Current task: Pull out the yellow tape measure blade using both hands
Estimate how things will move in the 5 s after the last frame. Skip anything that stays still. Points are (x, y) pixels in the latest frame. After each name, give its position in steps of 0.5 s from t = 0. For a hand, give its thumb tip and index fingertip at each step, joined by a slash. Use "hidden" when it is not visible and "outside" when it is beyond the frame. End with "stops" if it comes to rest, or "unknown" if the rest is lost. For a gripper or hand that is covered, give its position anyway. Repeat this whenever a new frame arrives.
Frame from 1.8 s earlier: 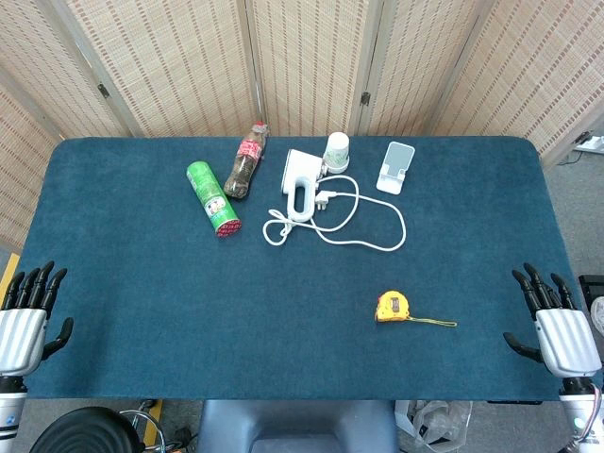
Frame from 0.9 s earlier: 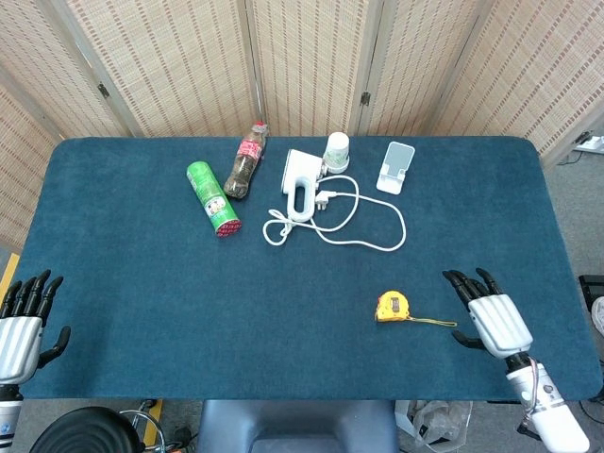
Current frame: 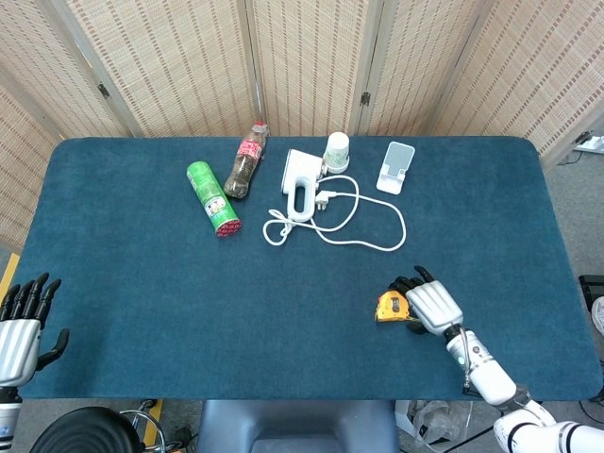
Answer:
yellow tape measure: (393, 307) (393, 307) (391, 307) (375, 298) (340, 276) (296, 262) (275, 252) (263, 252) (257, 253) (256, 252) (252, 251)
left robot hand: (66, 330)/(59, 280) (65, 331)/(59, 281) (65, 330)/(59, 280) (76, 316)/(70, 266) (123, 289)/(117, 237) (177, 269)/(171, 215) (210, 269)/(203, 217) (224, 269)/(216, 220) (229, 267)/(220, 220) stops
right robot hand: (407, 326)/(389, 288) (400, 324)/(384, 290) (396, 324)/(381, 290) (380, 315)/(367, 280) (347, 293)/(333, 257) (305, 279)/(288, 241) (281, 270)/(268, 231) (269, 270)/(257, 232) (263, 270)/(251, 233) (261, 270)/(250, 232) (257, 269)/(246, 231)

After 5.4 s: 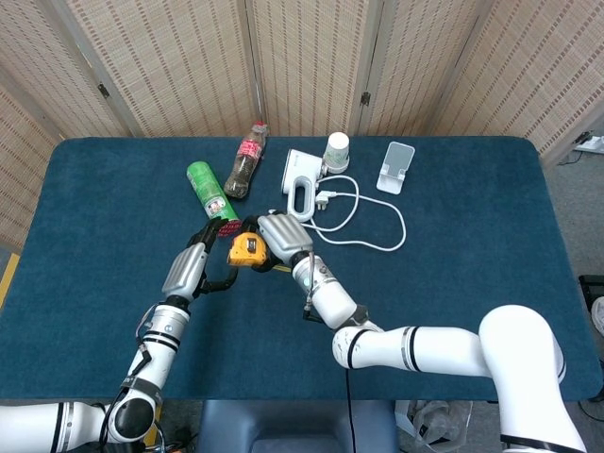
yellow tape measure: (247, 250) (245, 251) (248, 251) (251, 251) (255, 249) (259, 248) (259, 247) (268, 244) (296, 244) (331, 248) (360, 250)
left robot hand: (236, 268)/(227, 221) (237, 267)/(229, 221) (232, 261)/(223, 218) (224, 255)/(215, 217) (217, 252)/(216, 228) (215, 251)/(220, 244) (216, 248)/(219, 244) (205, 243)/(208, 240) (188, 241)/(191, 239) (170, 241)/(173, 238) (156, 241)/(160, 238)
right robot hand: (252, 268)/(242, 230) (250, 269)/(239, 231) (253, 269)/(243, 231) (256, 269)/(246, 231) (260, 267)/(250, 230) (263, 266)/(254, 228) (264, 265)/(254, 227) (274, 262)/(264, 224) (302, 263)/(292, 225) (337, 266)/(327, 228) (364, 269)/(356, 230)

